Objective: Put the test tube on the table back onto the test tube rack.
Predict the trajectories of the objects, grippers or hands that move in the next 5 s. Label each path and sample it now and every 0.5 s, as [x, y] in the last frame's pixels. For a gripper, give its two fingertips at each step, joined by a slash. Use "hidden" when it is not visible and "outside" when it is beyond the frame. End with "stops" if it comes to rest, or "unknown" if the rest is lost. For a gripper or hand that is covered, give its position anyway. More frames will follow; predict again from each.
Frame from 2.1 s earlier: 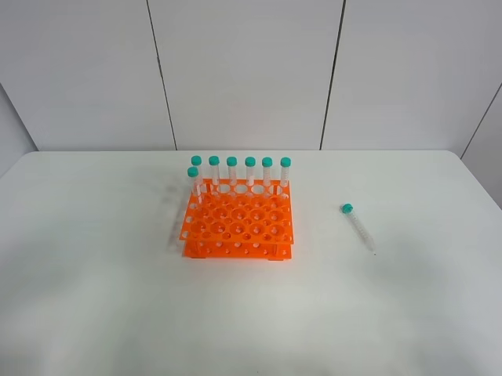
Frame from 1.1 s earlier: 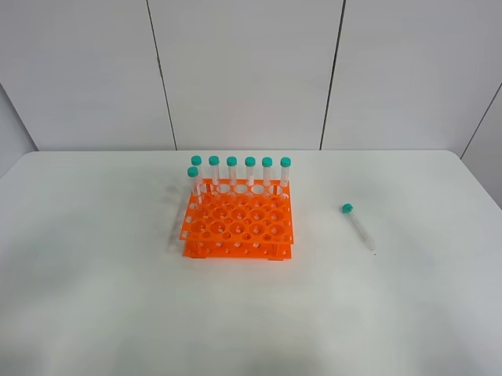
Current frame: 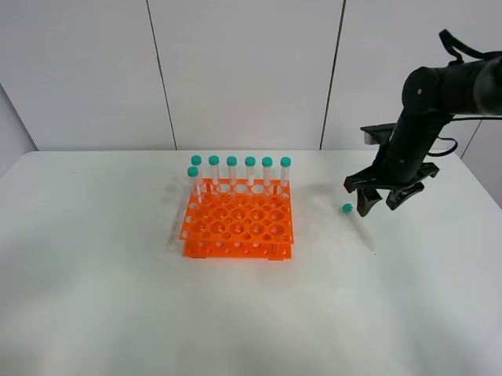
clear test tube with teal cap: [359, 226] [359, 226] [359, 226] [359, 226] [360, 218] [361, 206] [361, 193] [357, 173] [349, 147] [370, 145] [367, 191]
right gripper: [362, 215]/[391, 209] [356, 235]/[384, 228] [353, 241]/[381, 234] [351, 241]/[379, 234] [353, 235]/[377, 229] [358, 223]/[376, 219] [362, 212]/[374, 208] [358, 194]/[367, 190] [348, 170]/[356, 166] [364, 170]/[373, 163] [363, 219]/[377, 205]

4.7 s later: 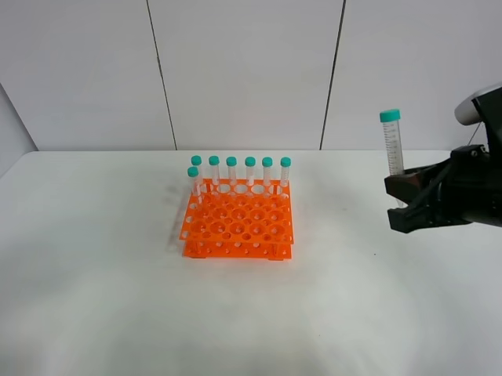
clear test tube with teal cap: [395, 157] [346, 205] [317, 205] [346, 218] [346, 224] [343, 229] [336, 231] [330, 233] [326, 234] [327, 231] [327, 229]
left gripper: outside outside outside outside outside outside outside outside [209, 225]/[192, 174] [254, 219]/[259, 177] [298, 213]/[325, 180]
right gripper: [385, 183]/[397, 174] [344, 234]/[359, 218] [311, 237]/[328, 216] [334, 255]/[354, 234] [334, 259]/[354, 238] [332, 264]/[352, 242] [327, 265]/[346, 244] [323, 267]/[340, 246] [320, 267]/[337, 247] [320, 265]/[338, 245] [321, 262]/[338, 243]

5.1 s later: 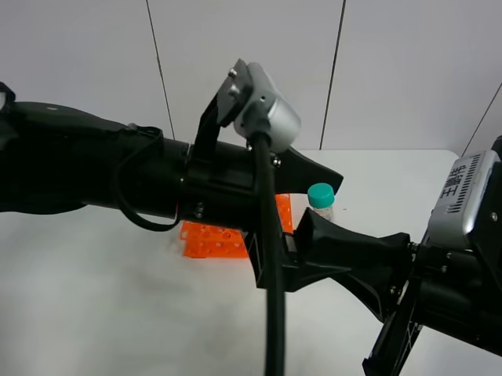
clear test tube with teal cap: [327, 228] [328, 225] [328, 222] [327, 220] [326, 217] [327, 219] [325, 216] [322, 211] [316, 206] stops
left gripper: [308, 211]/[341, 180] [337, 205]/[324, 160] [366, 200]/[322, 145] [362, 194]/[335, 156] [359, 188]/[348, 168] [360, 188]/[349, 170] [357, 187]/[347, 168] [354, 184]/[343, 166] [347, 178]/[337, 161] stops
right gripper: [321, 262]/[338, 242] [320, 259]/[338, 240] [319, 257]/[337, 237] [319, 254]/[338, 235] [318, 251]/[338, 232] [318, 253]/[338, 234] [308, 268]/[342, 227] [316, 271]/[352, 230] [358, 255]/[397, 224] [422, 240]/[441, 226] outside

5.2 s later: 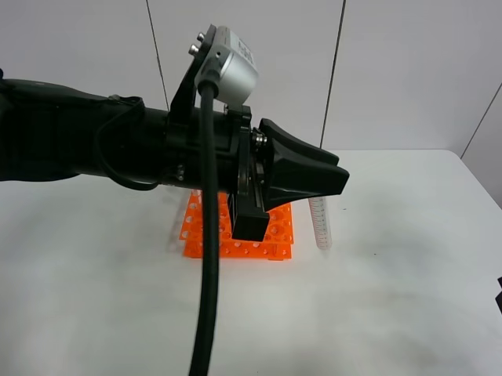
clear test tube with teal cap: [318, 208] [318, 208] [318, 208] [318, 209] [319, 211] [319, 211] [319, 211] [280, 182] [253, 165] [235, 160] [219, 157]
left gripper: [348, 178]/[338, 161] [348, 178]/[338, 161] [348, 178]/[338, 161] [349, 178]/[339, 162] [350, 179]/[340, 162] [350, 179]/[340, 163] [350, 179]/[340, 163] [306, 160]/[297, 147] [272, 146]/[267, 135] [245, 135]/[249, 127] [223, 130]/[229, 123]

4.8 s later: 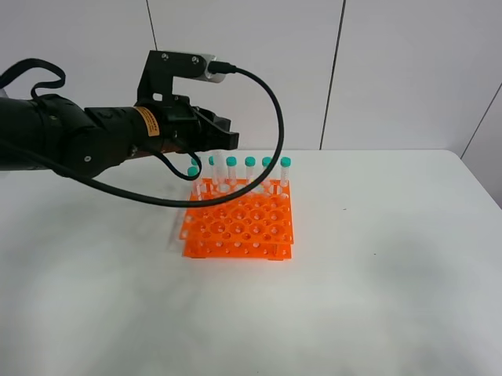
clear test tube with teal cap: [219, 158] [215, 160] [208, 166] [210, 170] [211, 178] [212, 184] [213, 187] [215, 187] [213, 188] [212, 189] [212, 192]
left gripper: [225, 131]/[231, 124] [217, 134]/[223, 127] [211, 140]/[216, 134] [212, 145]/[217, 137] [212, 153]/[218, 146] [214, 158]/[219, 151] [215, 162]/[220, 156] [216, 163]/[221, 157] [215, 164]/[220, 158] [215, 166]/[219, 158] [219, 169]/[213, 155]

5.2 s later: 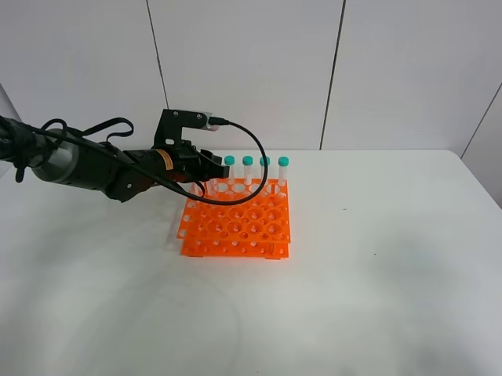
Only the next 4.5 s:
left gripper: [221, 170]/[211, 154] [219, 163]/[209, 149] [170, 156]/[156, 140] [120, 149]/[103, 132] [94, 146]/[75, 127] outside outside outside outside outside

